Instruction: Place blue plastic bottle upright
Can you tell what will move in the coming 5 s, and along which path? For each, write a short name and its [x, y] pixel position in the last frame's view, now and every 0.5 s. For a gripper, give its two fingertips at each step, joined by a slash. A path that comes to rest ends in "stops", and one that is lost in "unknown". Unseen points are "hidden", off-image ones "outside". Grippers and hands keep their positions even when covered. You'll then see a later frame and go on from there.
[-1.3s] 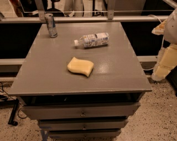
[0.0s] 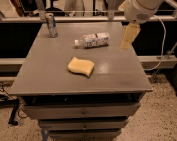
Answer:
clear plastic bottle with blue-white label: [93, 40] [93, 40] [93, 40] [93, 40] [93, 40] [93, 40] [92, 38] [91, 37] [87, 31] [85, 24] [92, 19]
robot gripper with yellow fingers: [124, 48]/[119, 9] [111, 40]/[107, 4] [98, 37]/[98, 5] [93, 40]/[95, 13] [91, 43]/[93, 22] [90, 44]/[91, 29] [89, 43]/[90, 30] [88, 41]/[89, 31] [84, 35]/[84, 26] [82, 27]/[82, 18] [90, 21]/[89, 12]

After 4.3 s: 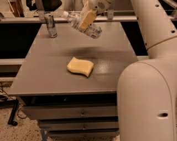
clear plastic bottle with blue-white label: [83, 26] [90, 21] [96, 16] [96, 16] [97, 18] [98, 21] [99, 28] [99, 32] [100, 32] [101, 31] [100, 30]
robot gripper with yellow fingers: [80, 29]/[79, 20] [87, 23]/[87, 14] [95, 17]/[95, 8] [95, 16]/[95, 8] [95, 18]/[95, 11] [96, 23]/[97, 15] [97, 30]/[98, 22] [98, 34]/[99, 27] [98, 35]/[100, 27] [99, 35]/[100, 28] [105, 38]/[109, 26]

